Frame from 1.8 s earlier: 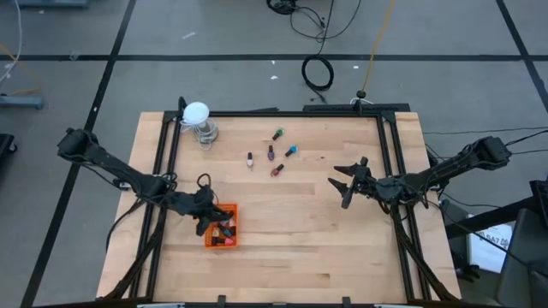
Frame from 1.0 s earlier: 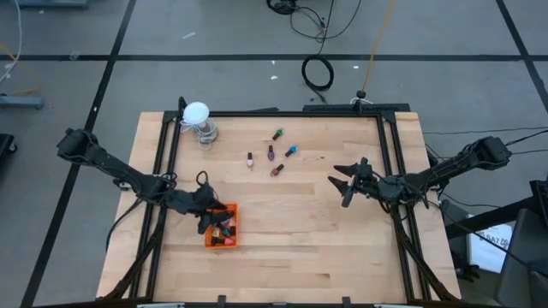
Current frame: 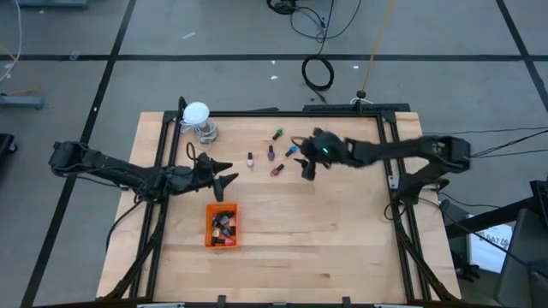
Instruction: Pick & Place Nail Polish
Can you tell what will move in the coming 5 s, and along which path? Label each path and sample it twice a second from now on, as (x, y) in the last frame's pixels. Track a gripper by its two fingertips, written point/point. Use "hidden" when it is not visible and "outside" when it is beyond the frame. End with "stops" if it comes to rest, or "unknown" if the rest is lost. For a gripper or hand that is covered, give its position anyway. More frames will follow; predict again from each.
blue nail polish bottle: (291, 151) hidden hidden hidden hidden hidden (283, 172) (283, 173) (283, 178) (282, 187) (282, 195)
robot's left gripper: (234, 165)/(239, 174) (233, 162)/(238, 171) (233, 162)/(238, 172) (233, 163)/(238, 171) (244, 170)/(247, 176) (276, 178)/(279, 184) (283, 177)/(287, 183) (283, 182)/(286, 189) (281, 180)/(286, 186) (282, 185)/(285, 192) (284, 192)/(285, 199)
robot's right gripper: (294, 158)/(297, 147) (292, 152)/(293, 142) (297, 160)/(297, 151) (296, 164)/(296, 158) (282, 169)/(282, 163) (278, 177)/(278, 171) (281, 177)/(281, 170) (281, 171)/(282, 165) (280, 182)/(281, 175) (279, 191)/(279, 184) (279, 201)/(279, 195)

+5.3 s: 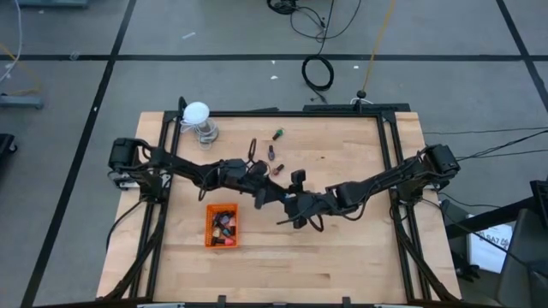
blue nail polish bottle: (283, 195) (283, 193) (280, 193) (277, 193) (273, 193) (250, 205) (228, 216) (215, 227) (218, 236) stops
robot's left gripper: (285, 190)/(286, 197) (285, 188)/(286, 194) (285, 187)/(286, 188) (280, 175)/(281, 177) (282, 194)/(281, 197) (268, 200)/(267, 203) (232, 219)/(230, 222) (222, 228)/(220, 231) (226, 219)/(223, 226) (229, 208)/(226, 217) (229, 179)/(231, 186)
robot's right gripper: (279, 197)/(279, 191) (276, 193)/(276, 187) (276, 191)/(276, 184) (298, 188)/(303, 172) (320, 175)/(329, 159) (330, 175)/(338, 161) (331, 174)/(340, 160) (330, 173)/(339, 159) (330, 173)/(339, 159) (327, 166)/(336, 154) (309, 169)/(317, 157)

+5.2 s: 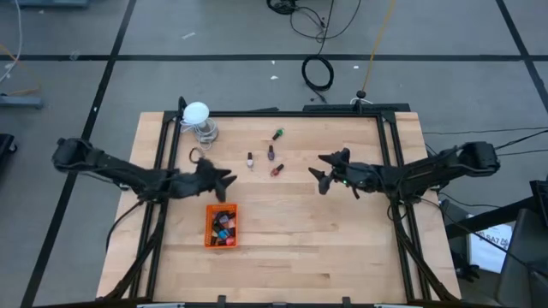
robot's left gripper: (233, 172)/(237, 178) (251, 160)/(257, 164) (245, 160)/(252, 163) (244, 157)/(250, 161) (248, 161)/(253, 166) (252, 165)/(253, 166) (268, 165)/(269, 166) (276, 178)/(276, 179) (293, 177)/(294, 179) (286, 197)/(286, 199) (238, 224)/(238, 226)
robot's right gripper: (308, 167)/(316, 156) (308, 167)/(316, 156) (308, 168)/(316, 157) (308, 168)/(316, 157) (308, 168)/(316, 157) (308, 168)/(316, 157) (307, 170)/(315, 158) (306, 172)/(314, 160) (295, 185)/(299, 169) (291, 188)/(295, 172) (291, 189)/(295, 173)

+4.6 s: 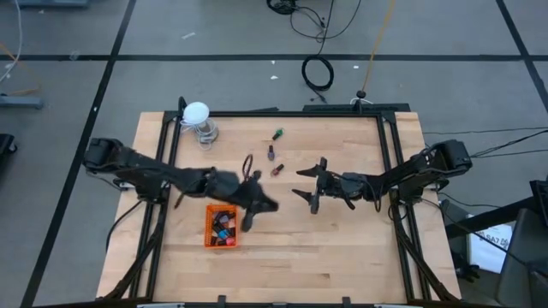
robot's left gripper: (280, 204)/(280, 207) (234, 226)/(235, 228) (230, 219)/(232, 224) (236, 210)/(238, 217) (258, 177)/(261, 184) (259, 169)/(262, 176) (259, 169)/(262, 175) (260, 172)/(263, 179) stops
robot's right gripper: (291, 189)/(295, 173) (291, 189)/(295, 173) (291, 189)/(295, 173) (291, 188)/(295, 173) (289, 176)/(296, 164) (282, 139)/(290, 128) (272, 130)/(279, 121) (280, 139)/(286, 131) (276, 133)/(281, 123) (280, 139)/(284, 131) (285, 154)/(286, 146)

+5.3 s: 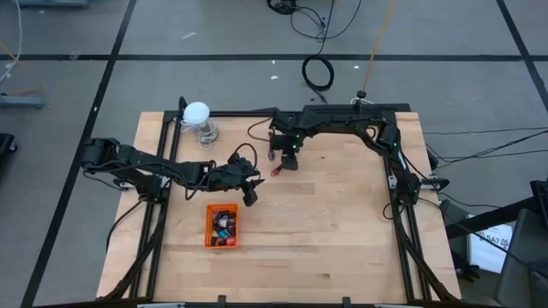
red nail polish bottle: (277, 170) (277, 170) (277, 170) hidden (269, 176) (271, 181) (268, 175) (266, 172) (266, 172) (251, 173) (230, 210)
robot's left gripper: (261, 173)/(264, 179) (261, 173)/(264, 179) (261, 173)/(264, 179) (262, 174)/(266, 179) (269, 173)/(272, 177) (269, 168)/(273, 173) (270, 172)/(273, 177) (270, 172)/(273, 176) (271, 173)/(272, 175) (257, 167)/(258, 169) (229, 220)/(230, 222)
robot's right gripper: (283, 164)/(283, 155) (279, 174)/(277, 165) (288, 176)/(287, 173) (285, 171)/(284, 168) (273, 173)/(272, 171) (275, 181)/(274, 178) (269, 175)/(269, 172) (269, 170)/(270, 168) (269, 171)/(270, 168) (287, 181)/(291, 167) (305, 172)/(310, 160)

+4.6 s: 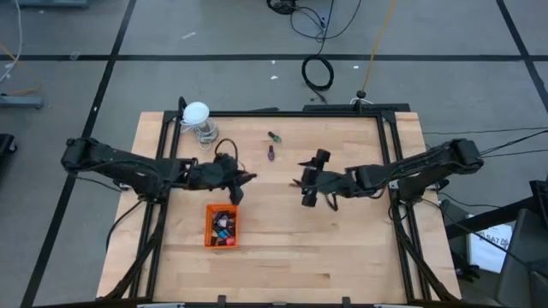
red nail polish bottle: (247, 174) (226, 219) (228, 222) (226, 231) (223, 238) (219, 241) stops
robot's left gripper: (252, 173)/(253, 175) (226, 228)/(227, 230) (226, 232)/(226, 234) (225, 227)/(227, 239) (237, 207)/(239, 218) (259, 167)/(267, 174) (272, 154)/(281, 160) (262, 148)/(272, 154) (260, 152)/(269, 157) (261, 156)/(268, 162) (264, 159)/(267, 162)
robot's right gripper: (292, 179)/(297, 164) (306, 172)/(311, 160) stops

